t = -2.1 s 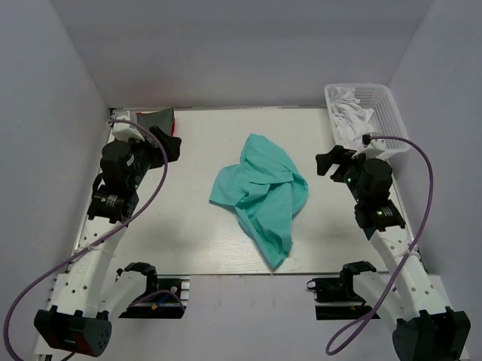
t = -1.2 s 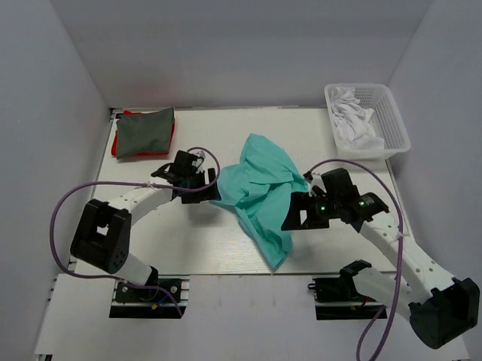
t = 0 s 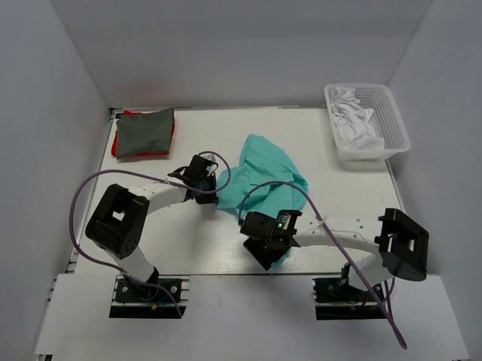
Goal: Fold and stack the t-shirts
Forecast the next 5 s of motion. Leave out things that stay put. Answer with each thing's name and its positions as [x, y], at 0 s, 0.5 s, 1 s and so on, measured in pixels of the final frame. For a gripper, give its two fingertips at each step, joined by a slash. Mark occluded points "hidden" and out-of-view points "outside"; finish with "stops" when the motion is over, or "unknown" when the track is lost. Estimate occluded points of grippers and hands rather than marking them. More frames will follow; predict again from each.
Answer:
teal t-shirt: [266, 193] [262, 186] [254, 173] [251, 161] [229, 150] [227, 165] [225, 187] [237, 196] [248, 174] stops
robot's left gripper: [217, 201]/[217, 201] [214, 202]/[214, 202] [209, 139]/[209, 139] [155, 99]/[155, 99] [102, 77]/[102, 77] [85, 81]/[85, 81] [128, 80]/[128, 80] [192, 111]/[192, 111] [197, 108]/[197, 108] [204, 115]/[204, 115] [206, 120]/[206, 120]
robot's right gripper: [265, 266]/[277, 253] [276, 263]/[276, 263] [278, 187]/[278, 187] [334, 135]/[334, 135] [358, 109]/[358, 109] [377, 124]/[377, 124] [354, 131]/[354, 131] [327, 140]/[327, 140] [321, 126]/[321, 126] [316, 117]/[316, 117] [317, 124]/[317, 124]

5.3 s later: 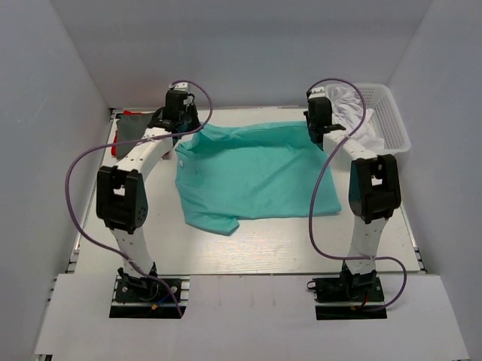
teal t-shirt: [251, 174] [252, 183] [253, 184] [253, 184] [249, 183] [247, 183] [248, 183] [248, 183] [248, 183] [246, 179] [244, 175]
robot's left gripper: [200, 126]/[200, 126] [201, 169]/[201, 169] [189, 177]/[211, 172] [186, 154]/[202, 148] [187, 155]/[189, 154] [176, 162]/[179, 161] [172, 163]/[172, 163] [176, 131]/[196, 123] [192, 161]/[210, 153] [195, 146]/[212, 140] [183, 151]/[206, 145]
robot's right gripper: [322, 127]/[322, 127] [326, 145]/[326, 145] [317, 156]/[338, 150] [300, 146]/[322, 141] [296, 155]/[317, 153] [298, 157]/[314, 157] [299, 156]/[316, 156] [295, 136]/[316, 136] [287, 148]/[307, 149] [290, 148]/[310, 149] [293, 136]/[315, 138]

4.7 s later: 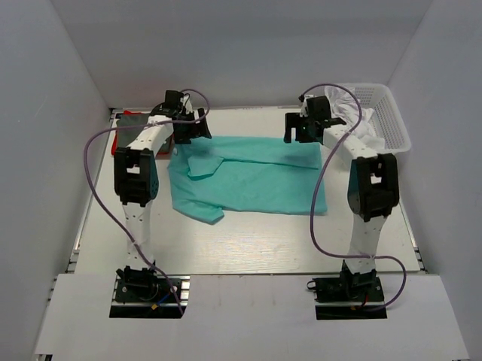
teal t-shirt: [244, 175] [244, 175] [244, 175] [244, 175] [243, 178] [241, 182] [241, 183] [243, 177] [243, 172] [244, 169] [245, 165]
robot's left gripper: [192, 142]/[211, 137] [190, 181]/[212, 178] [195, 223]/[218, 223] [200, 219]/[209, 219] [198, 220]/[200, 220] [197, 223]/[199, 224] [197, 221]/[198, 221] [200, 201]/[200, 201] [198, 181]/[199, 181] [200, 170]/[201, 170] [193, 154]/[211, 164]
robot's right gripper: [285, 140]/[306, 139] [301, 160]/[324, 166] [310, 186]/[333, 194] [314, 189]/[336, 199] [309, 204]/[328, 214] [308, 216]/[326, 226] [316, 218]/[316, 218] [318, 194]/[318, 194] [320, 180]/[320, 180] [318, 173]/[318, 173] [310, 163]/[325, 171]

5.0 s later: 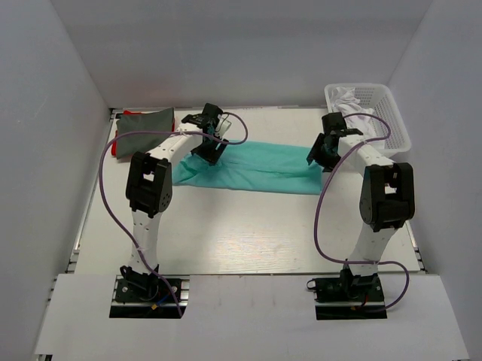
teal t-shirt: [245, 165] [242, 164] [242, 164] [242, 164] [242, 164] [240, 162] [238, 160] stops
robot's left gripper: [194, 154]/[210, 164] [188, 143]/[211, 149] [189, 171]/[212, 172] [200, 175]/[222, 175] [194, 169]/[216, 171] [176, 138]/[197, 140] [175, 124]/[197, 130] [184, 111]/[206, 115] [191, 153]/[212, 157] [189, 147]/[210, 151] [189, 144]/[210, 148]
robot's right gripper: [311, 164]/[324, 170] [296, 154]/[318, 159] [279, 172]/[299, 173] [278, 175]/[298, 177] [280, 177]/[300, 180] [284, 177]/[305, 180] [286, 177]/[307, 180] [287, 170]/[308, 172] [284, 170]/[304, 173] [283, 176]/[303, 179] [283, 178]/[303, 181]

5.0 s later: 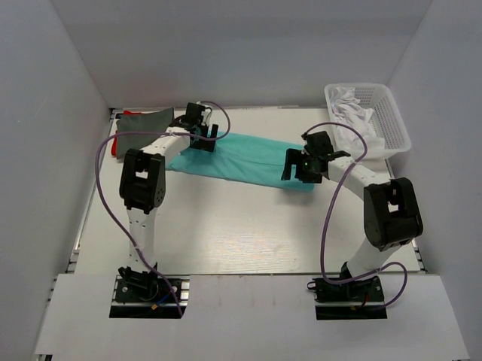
teal t-shirt: [236, 158] [238, 158] [238, 158] [252, 172] [249, 183] [248, 180] [244, 176] stops
robot's left gripper: [189, 144]/[209, 149] [189, 140]/[209, 145] [193, 137]/[213, 141] [222, 133]/[239, 134] [245, 131]/[261, 130] [244, 126]/[260, 121] [244, 97]/[262, 94] [215, 190]/[236, 188] [222, 234]/[240, 234] [224, 238]/[238, 239] [231, 238]/[236, 239]
robot's right gripper: [283, 178]/[303, 181] [283, 179]/[303, 181] [281, 183]/[301, 185] [257, 217]/[276, 215] [218, 235]/[229, 227] [207, 235]/[214, 222] [223, 218]/[237, 206] [271, 217]/[293, 216] [273, 230]/[294, 230] [269, 232]/[289, 233] [269, 231]/[282, 233]

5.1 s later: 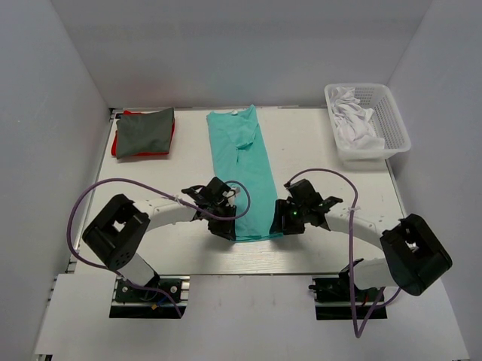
teal t-shirt: [244, 176] [242, 167] [240, 154] [240, 149] [241, 147] [242, 147] [242, 147] [242, 146] [243, 145] stops
robot's left gripper: [231, 238]/[236, 239] [242, 219]/[242, 219] [231, 183]/[232, 183] [227, 156]/[227, 156] [222, 151]/[223, 151] [226, 150]/[226, 150] [211, 146]/[230, 138] [217, 148]/[237, 143] [221, 145]/[239, 143] [226, 139]/[243, 137] [215, 144]/[235, 140]
robot's right gripper: [270, 231]/[281, 232] [274, 215]/[274, 215] [268, 174]/[268, 174] [264, 148]/[264, 148] [258, 143]/[258, 143] [255, 139]/[255, 139] [248, 135]/[265, 140] [247, 139]/[263, 142] [243, 142]/[256, 149] [251, 139]/[263, 147] [265, 137]/[281, 143]

